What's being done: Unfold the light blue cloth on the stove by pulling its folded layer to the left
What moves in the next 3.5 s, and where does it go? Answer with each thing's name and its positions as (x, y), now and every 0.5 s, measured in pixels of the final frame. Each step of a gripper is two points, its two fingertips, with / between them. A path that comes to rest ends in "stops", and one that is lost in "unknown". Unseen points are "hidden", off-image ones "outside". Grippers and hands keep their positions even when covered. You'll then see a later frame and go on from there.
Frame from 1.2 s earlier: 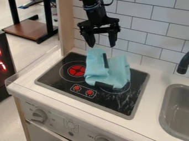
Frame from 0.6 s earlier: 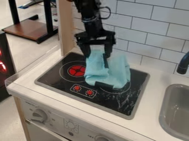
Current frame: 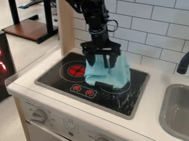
light blue cloth: (107, 70) (107, 70) (108, 71) (110, 71) (106, 69) (96, 66) (87, 66) (85, 67)
black robot gripper: (92, 66)/(112, 68) (95, 73)/(115, 76) (99, 74)/(110, 76) (103, 76)/(108, 76) (90, 65)/(94, 66) (71, 54)/(76, 54) (59, 66)/(64, 65) (52, 74)/(61, 72)

